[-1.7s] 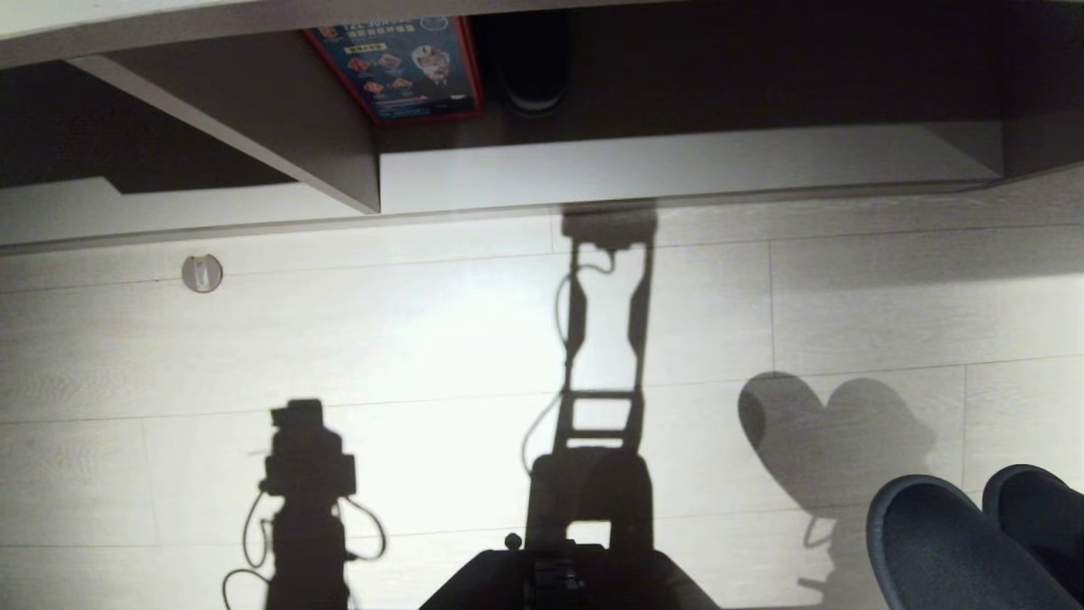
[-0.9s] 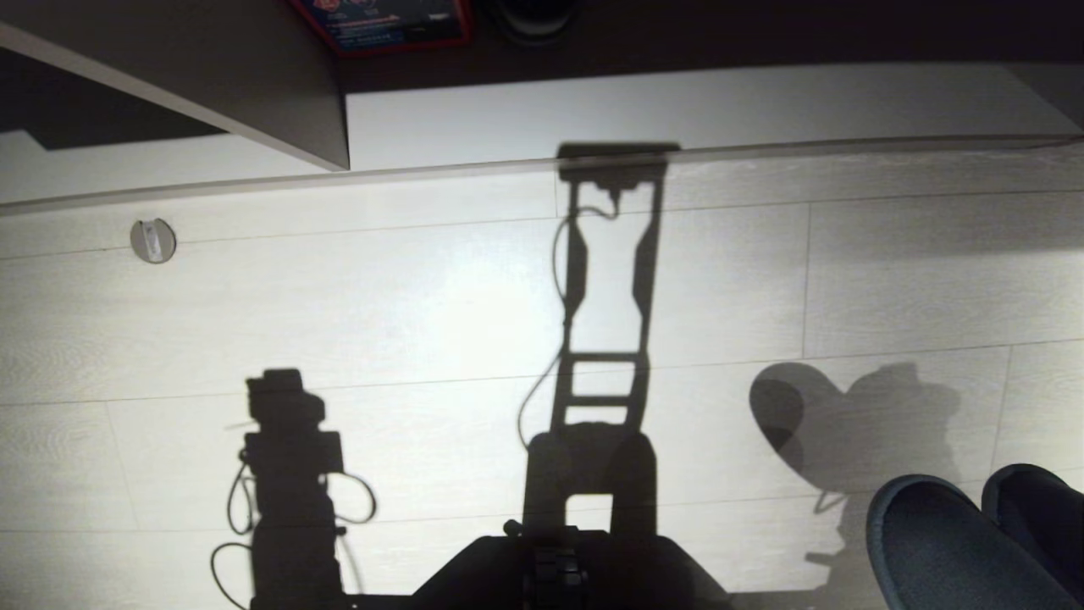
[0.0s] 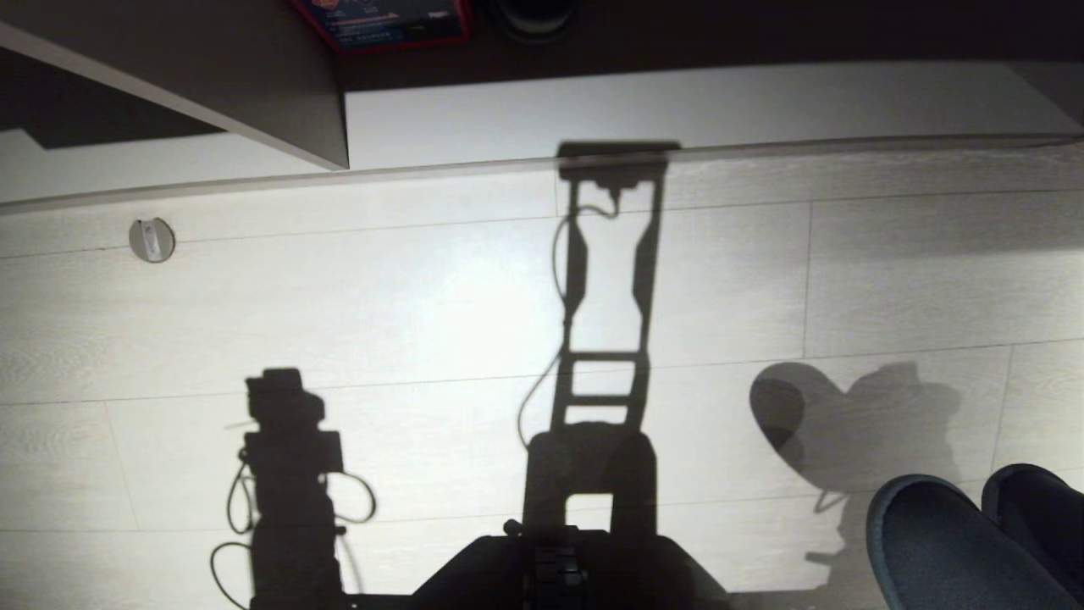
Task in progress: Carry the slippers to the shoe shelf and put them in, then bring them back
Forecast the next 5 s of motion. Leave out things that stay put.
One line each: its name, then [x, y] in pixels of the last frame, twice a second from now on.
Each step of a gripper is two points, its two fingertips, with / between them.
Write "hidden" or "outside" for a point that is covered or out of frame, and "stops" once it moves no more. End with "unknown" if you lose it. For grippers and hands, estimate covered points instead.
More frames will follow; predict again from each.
pair of grey-blue slippers: [993, 557] [1013, 518] [1033, 479] [1034, 436] [1015, 421] [993, 388] [973, 330] [949, 253] [934, 174] [918, 159] [903, 125]
robot's right gripper: outside outside outside outside outside [1038, 378]/[1042, 378] [984, 313]/[987, 312] [963, 241]/[966, 241] [956, 170]/[959, 170] [932, 154]/[935, 153] [910, 108]/[913, 108]

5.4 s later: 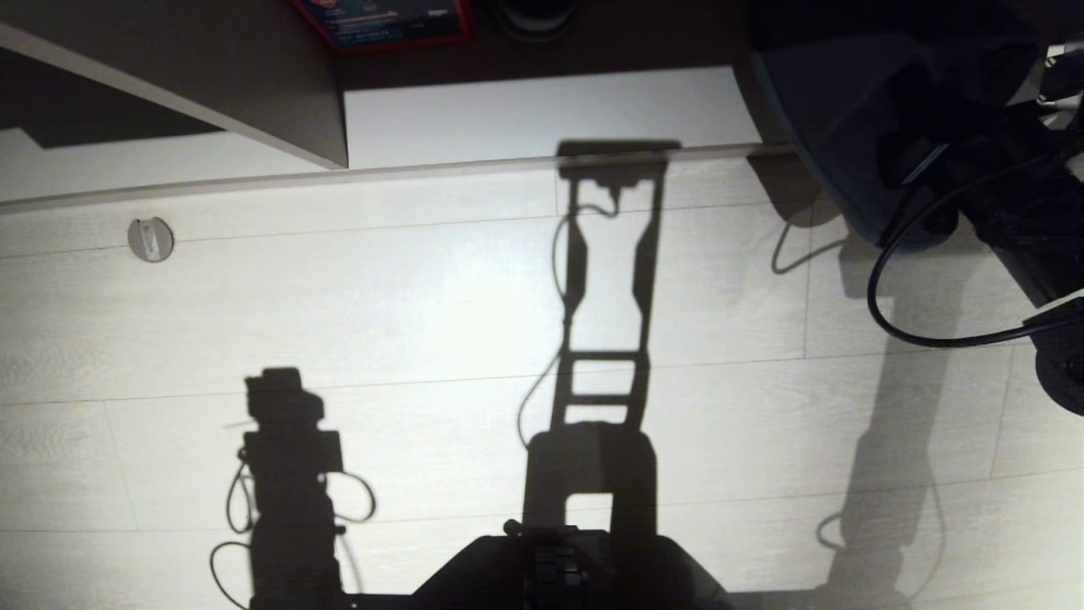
robot's right gripper: [905, 82]/[908, 82] [897, 73]/[900, 72] [896, 64]/[899, 63] [892, 61]/[895, 60] [890, 61]/[893, 61] [868, 61]/[928, 50] [856, 65]/[945, 48] [856, 72]/[957, 51] [868, 74]/[975, 50] [890, 69]/[1004, 41] [904, 74]/[1021, 43]

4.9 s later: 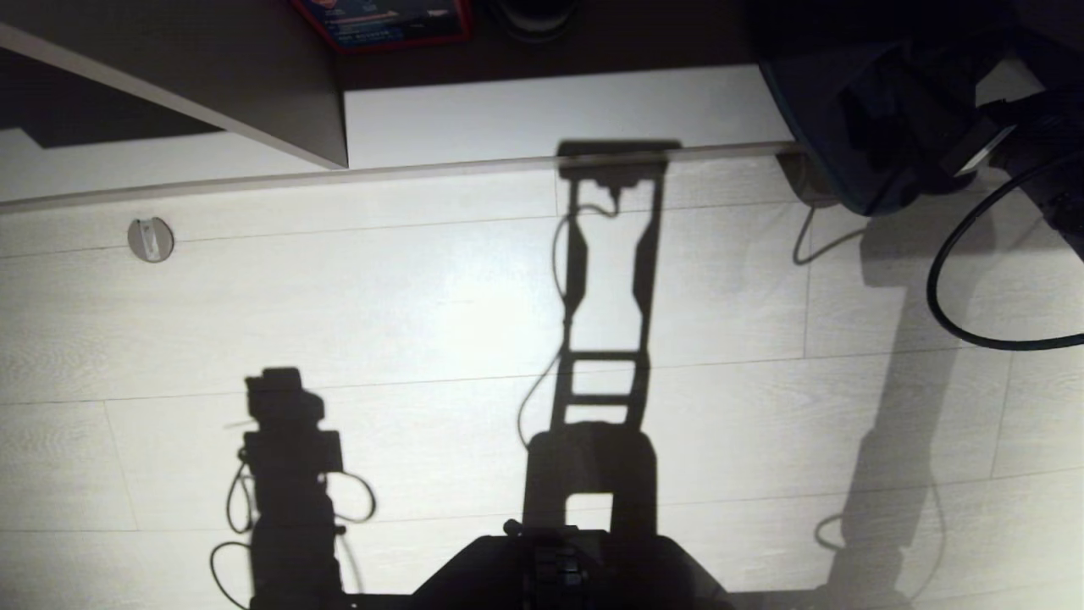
robot's right gripper: [902, 74]/[1018, 43] [932, 76]/[1055, 43] [945, 132]/[1067, 97] [957, 214]/[1079, 176] [999, 292]/[1075, 268] [1043, 353]/[1046, 352] [1026, 441]/[1030, 440] [1055, 528]/[1058, 527] [1081, 608]/outside outside outside

